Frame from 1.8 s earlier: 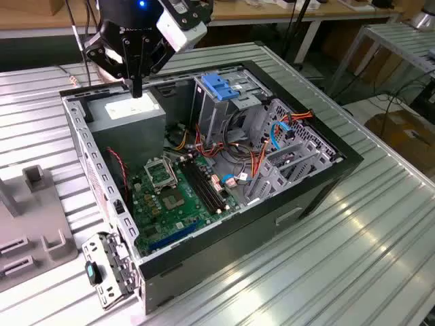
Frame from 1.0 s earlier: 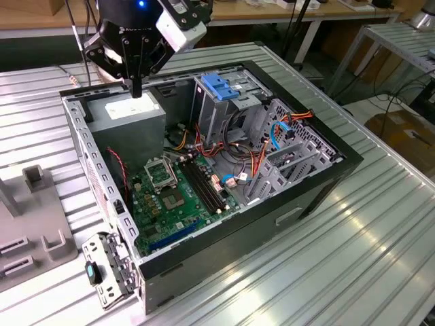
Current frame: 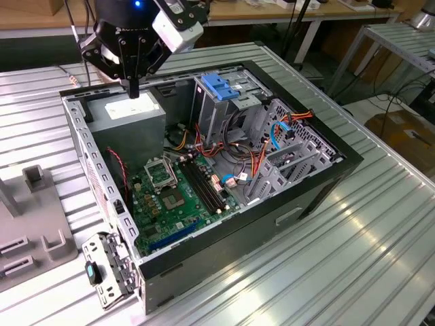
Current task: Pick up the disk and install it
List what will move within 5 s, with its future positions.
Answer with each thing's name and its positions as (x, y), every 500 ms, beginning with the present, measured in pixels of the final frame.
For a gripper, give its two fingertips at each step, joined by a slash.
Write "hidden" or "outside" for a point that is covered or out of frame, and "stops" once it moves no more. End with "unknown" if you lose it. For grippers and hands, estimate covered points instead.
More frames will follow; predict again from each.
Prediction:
gripper: (135, 98)/(135, 98) (134, 98)/(133, 98) (132, 98)/(132, 98) (131, 99)/(130, 99) (129, 99)/(129, 99) (126, 100)/(126, 100) (123, 100)/(123, 100) (118, 101)/(118, 102) (113, 103)/(113, 103) (109, 104)/(109, 104) (105, 105)/(105, 105)

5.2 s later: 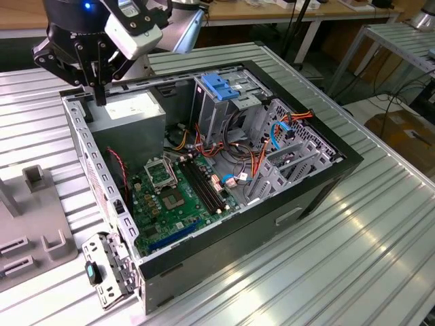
gripper: (103, 105)/(103, 105) (100, 106)/(100, 106) (98, 106)/(97, 106) (95, 107)/(95, 107) (93, 107)/(93, 107) (91, 108)/(90, 108) (88, 108)/(87, 108) (85, 109)/(85, 109) (81, 110)/(81, 110) (78, 110)/(78, 111) (74, 111)/(73, 112)

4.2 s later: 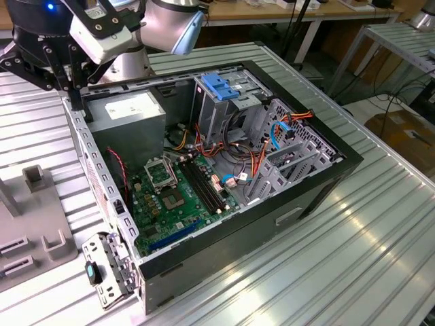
gripper: (80, 110)/(79, 110) (76, 111)/(76, 111) (72, 112)/(71, 112) (68, 113)/(68, 113) (66, 113)/(66, 113) (65, 114)/(65, 114) (63, 114)/(63, 114) (60, 115)/(60, 115) (57, 116)/(56, 116) (54, 117)/(54, 117) (48, 118)/(47, 118)

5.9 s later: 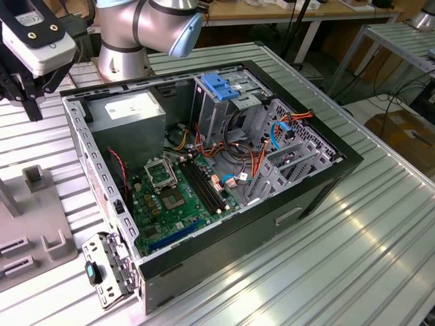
gripper: (39, 121)/(39, 121) (33, 123)/(33, 123) (30, 123)/(30, 124) (30, 123)/(29, 123) (29, 123)/(28, 123) (29, 123)/(28, 123) (28, 123)/(28, 123) (25, 124)/(25, 124) (23, 125)/(23, 125) stops

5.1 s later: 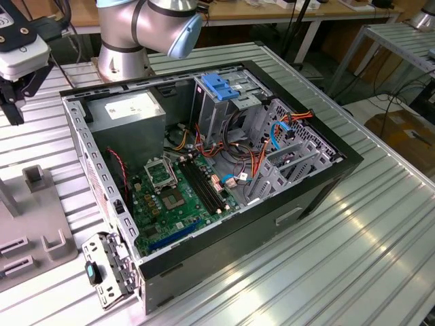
gripper: (21, 125)/(20, 125) (19, 125)/(19, 125) (18, 126)/(18, 126) (18, 126)/(18, 126) (16, 126)/(15, 126) (10, 127)/(10, 128) (10, 128)/(9, 128) (9, 127)/(9, 127) (9, 125)/(8, 125) stops

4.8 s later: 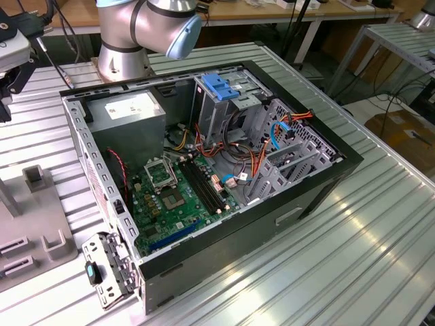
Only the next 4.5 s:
gripper: (8, 122)/(7, 123) (8, 122)/(7, 123) (7, 121)/(6, 122) (0, 120)/outside outside outside outside outside outside outside

